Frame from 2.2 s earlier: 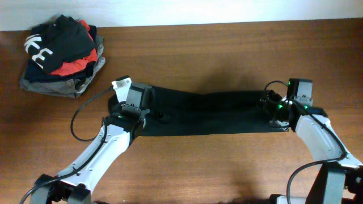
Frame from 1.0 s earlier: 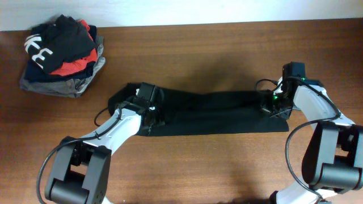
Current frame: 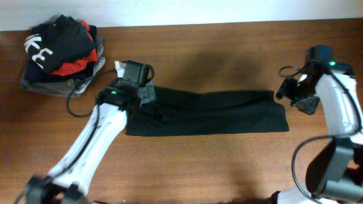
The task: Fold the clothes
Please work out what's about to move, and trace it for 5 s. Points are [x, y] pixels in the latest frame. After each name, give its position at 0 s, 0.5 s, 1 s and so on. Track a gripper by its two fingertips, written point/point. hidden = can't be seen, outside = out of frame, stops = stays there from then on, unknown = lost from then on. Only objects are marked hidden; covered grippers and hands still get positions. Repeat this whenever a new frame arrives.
black shirt: [201, 112] [201, 112] [201, 112] [201, 112] [201, 112] [200, 112] [200, 113] [199, 113] [196, 112] [192, 112] [190, 112]
robot's left gripper: [116, 93]/[144, 86] [115, 107]/[144, 101] [115, 110]/[145, 105] [118, 111]/[147, 105] [118, 111]/[147, 106] [118, 111]/[147, 106] [122, 115]/[150, 111] stops
robot's right gripper: [280, 96]/[301, 109] [309, 94]/[329, 113] [288, 105]/[306, 118] [276, 109]/[293, 120] [265, 112]/[272, 115] [268, 117]/[268, 117] [284, 112]/[284, 112] [267, 113]/[267, 113] [255, 114]/[258, 113] [242, 118]/[243, 118] [224, 103]/[243, 104]

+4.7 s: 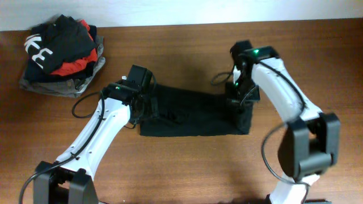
robot's right gripper: [232, 105]/[235, 105] [224, 106]/[244, 106] [226, 109]/[241, 110] [223, 116]/[231, 117] [225, 114]/[226, 114] [214, 103]/[214, 103] [218, 100]/[233, 102] [223, 104]/[235, 105] [228, 106]/[230, 106] [222, 98]/[222, 98] [200, 98]/[208, 99]

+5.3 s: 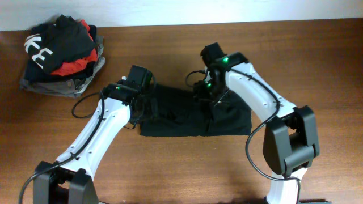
robot's left gripper: [123, 117]/[150, 112] [122, 117]/[150, 113] [123, 117]/[150, 113] [122, 117]/[150, 113] [122, 117]/[149, 113] [115, 119]/[143, 113] stops
robot's right gripper: [197, 102]/[215, 104] [217, 88]/[230, 89] [210, 111]/[223, 107] [211, 123]/[223, 119] [206, 128]/[217, 125] [204, 130]/[214, 127] [204, 128]/[214, 125] [207, 128]/[214, 126] [213, 130]/[213, 130] [208, 137]/[209, 137] [201, 134]/[206, 132]

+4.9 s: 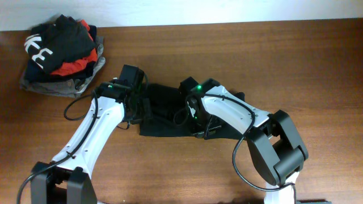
black shirt: [189, 113] [189, 113] [189, 113] [189, 113] [189, 113] [189, 113] [191, 113] [195, 113] [198, 113] [200, 113] [203, 112]
robot's right gripper: [199, 137]/[203, 136] [225, 100]/[226, 100] [222, 112]/[223, 112] [235, 105]/[235, 105] [245, 89]/[271, 95] [235, 112]/[254, 120] [229, 116]/[244, 123] [237, 126]/[238, 126] [272, 110]/[273, 110] [265, 110]/[265, 110] [239, 113]/[241, 112]

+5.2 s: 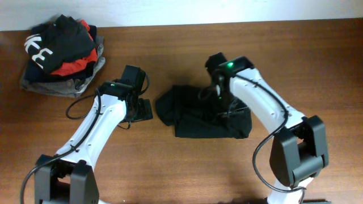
robot's left gripper: [116, 120]/[143, 115] [115, 121]/[143, 116] [115, 121]/[143, 116] [116, 121]/[143, 116] [116, 121]/[143, 116] [117, 122]/[145, 116] [129, 118]/[155, 113] [149, 117]/[172, 112] [161, 114]/[179, 109] [170, 116]/[170, 116] [158, 111]/[158, 111]
robot's right gripper: [223, 115]/[232, 113] [202, 120]/[212, 118] [232, 106]/[232, 106] [212, 134]/[212, 134] [210, 111]/[212, 111] [203, 107]/[206, 107] [216, 93]/[226, 94] [224, 90]/[239, 91] [224, 92]/[239, 93] [220, 107]/[234, 107] [216, 118]/[226, 119]

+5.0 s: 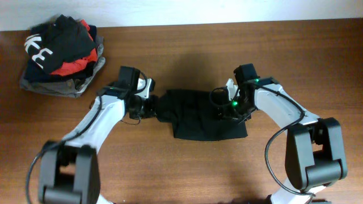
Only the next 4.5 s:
black shirt: [203, 114] [192, 114] [191, 113] [190, 114] [186, 113] [182, 113] [182, 114] [181, 114] stops
robot's left gripper: [158, 111]/[158, 111] [156, 106]/[156, 106] [169, 106]/[169, 106] [163, 110]/[174, 110] [135, 112]/[153, 107] [121, 120]/[145, 111] [122, 128]/[146, 118] [103, 134]/[126, 119] [88, 142]/[109, 123] [88, 142]/[109, 123]
robot's right gripper: [216, 118]/[226, 119] [198, 118]/[208, 119] [192, 117]/[203, 119] [191, 117]/[203, 119] [188, 116]/[204, 119] [185, 116]/[204, 118] [192, 119]/[213, 119] [179, 122]/[200, 113] [177, 123]/[198, 114] [180, 123]/[193, 118]

